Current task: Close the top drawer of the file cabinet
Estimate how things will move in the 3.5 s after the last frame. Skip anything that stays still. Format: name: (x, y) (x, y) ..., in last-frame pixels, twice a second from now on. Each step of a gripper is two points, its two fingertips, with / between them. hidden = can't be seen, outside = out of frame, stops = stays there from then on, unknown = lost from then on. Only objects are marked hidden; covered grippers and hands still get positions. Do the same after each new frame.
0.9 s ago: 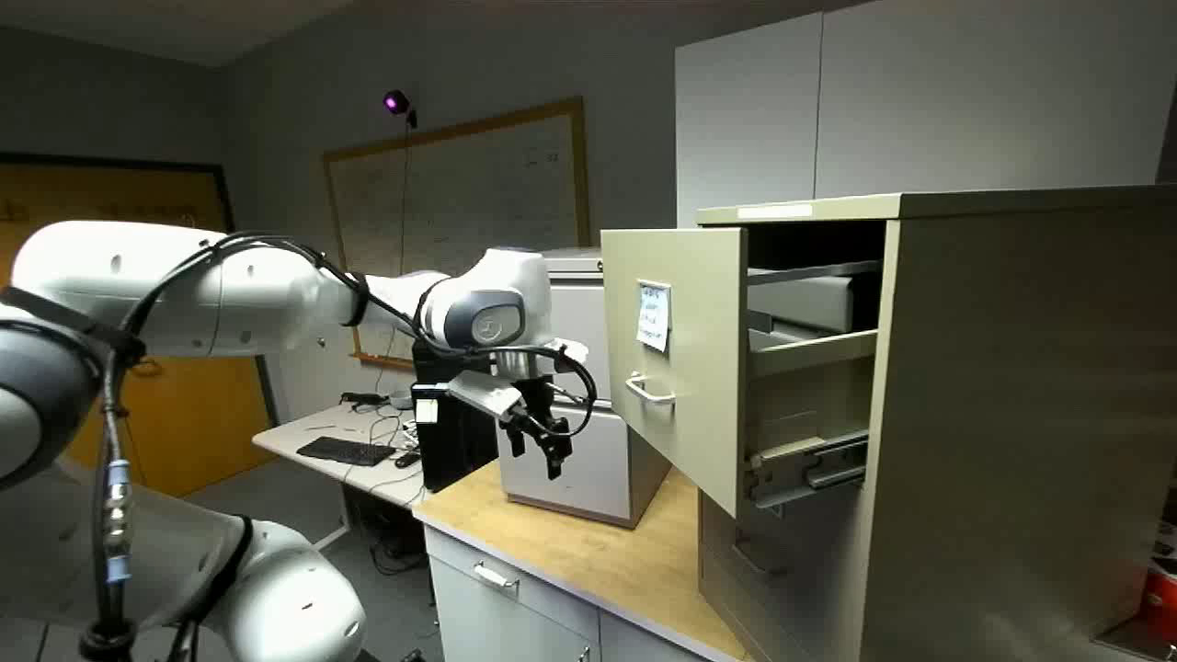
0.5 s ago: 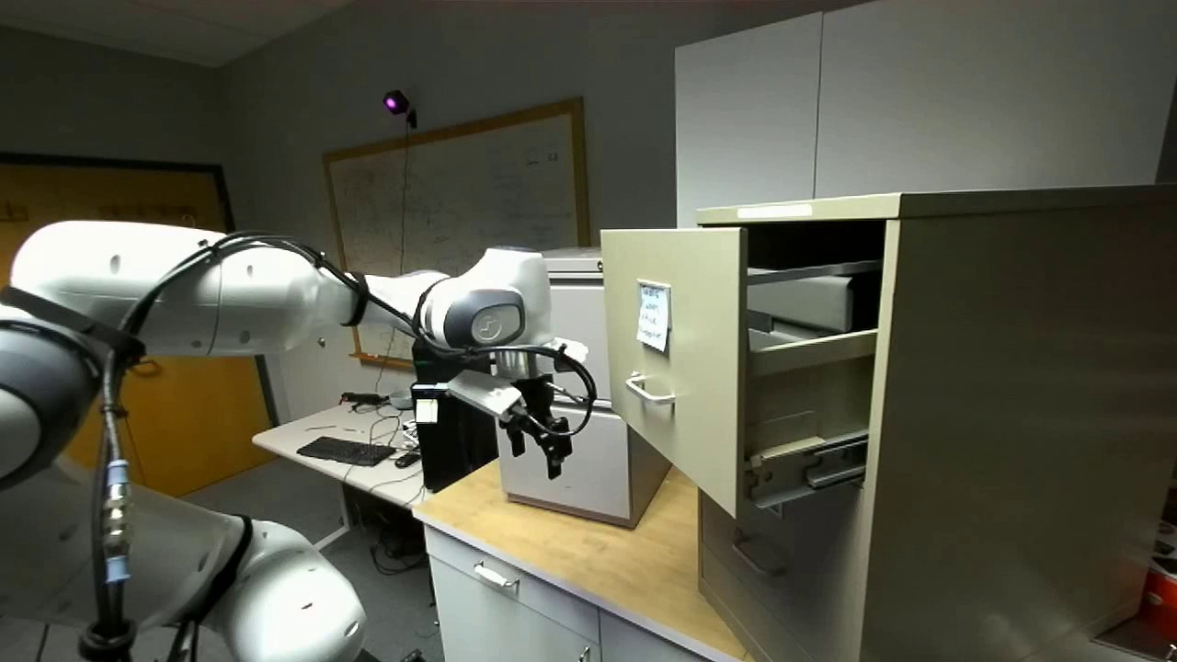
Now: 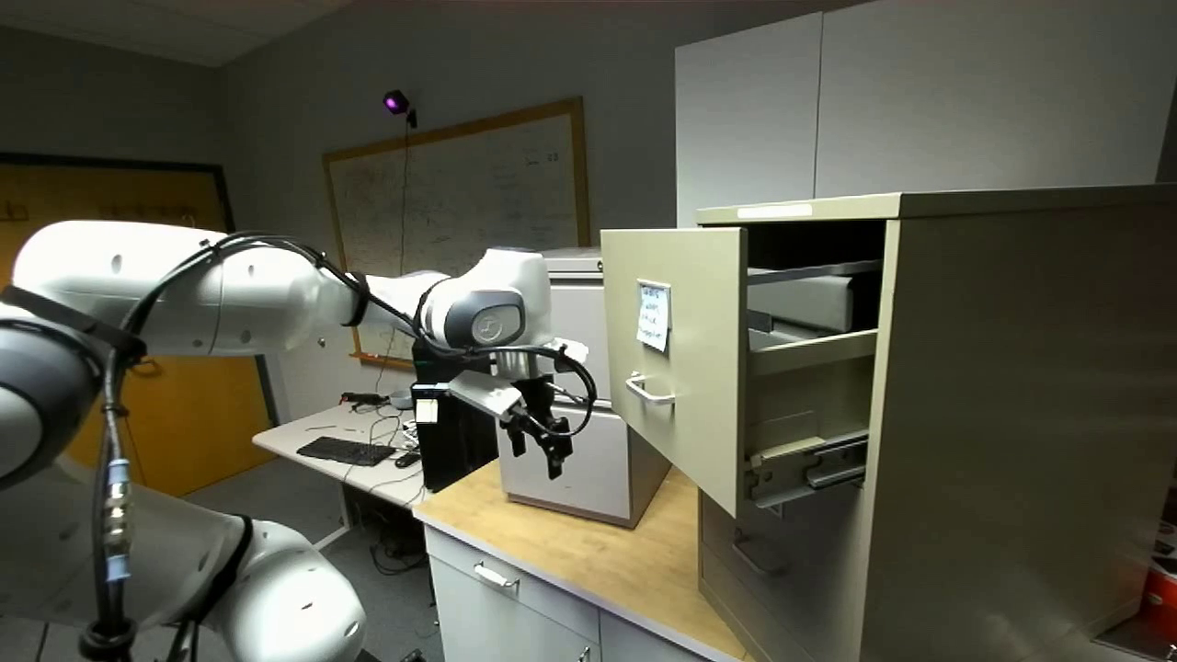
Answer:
beige file drawer: (734, 364) (734, 364) (734, 364) (734, 364) (741, 363) (760, 358) (781, 349) (789, 342)
gripper: (555, 476)/(521, 455) (574, 444)/(558, 437) (581, 393)/(581, 393) (608, 339)/(608, 339) (623, 316)/(623, 316) (645, 316)/(645, 316) (683, 312)/(682, 312) (702, 309)/(701, 309)

